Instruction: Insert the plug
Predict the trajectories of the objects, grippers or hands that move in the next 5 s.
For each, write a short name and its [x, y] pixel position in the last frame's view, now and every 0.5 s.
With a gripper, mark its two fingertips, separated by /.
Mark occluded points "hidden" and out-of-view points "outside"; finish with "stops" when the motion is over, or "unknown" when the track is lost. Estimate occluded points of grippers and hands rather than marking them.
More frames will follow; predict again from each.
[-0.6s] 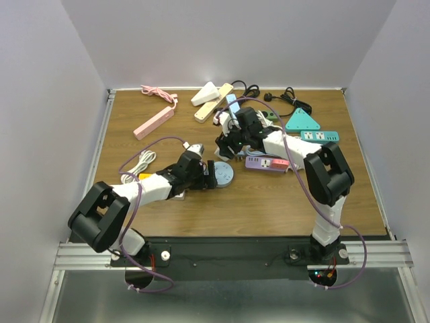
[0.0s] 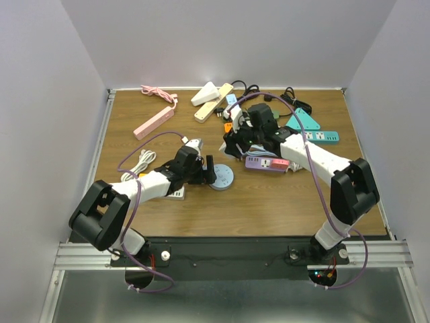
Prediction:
white cube plug adapter: [228, 149] [229, 159] [230, 169] [231, 175] [231, 176] [230, 176] [229, 177] stops
robot's right gripper: [224, 151]/[232, 140] [222, 168]/[231, 158] [223, 174]/[234, 166] [222, 176]/[234, 168] [222, 176]/[234, 169] [219, 180]/[231, 172] [221, 178]/[233, 170] stops

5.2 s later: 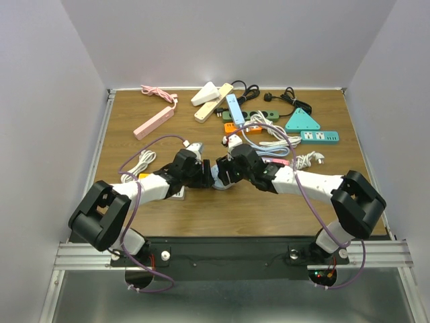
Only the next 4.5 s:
round light-blue power socket: [222, 176] [222, 176] [222, 176] [222, 176] [222, 176] [219, 180] [219, 188] [219, 192] stops
white cube plug adapter: [227, 174] hidden hidden hidden hidden hidden hidden [223, 197] stops
robot's left gripper: [201, 181]/[214, 182] [205, 181]/[214, 182] [209, 178]/[215, 179] [211, 177]/[216, 177] [212, 176]/[217, 177] [205, 174]/[214, 175] [170, 148]/[191, 146] [154, 144]/[177, 141] [139, 140]/[163, 134] [127, 138]/[153, 129]
robot's right gripper: [219, 178]/[232, 171] [218, 179]/[230, 172] [219, 179]/[233, 174] [218, 179]/[233, 175] [219, 182]/[234, 178] [215, 182]/[229, 180] [212, 188]/[227, 184] [206, 175]/[228, 166] [265, 140]/[289, 144] [290, 134]/[315, 142]

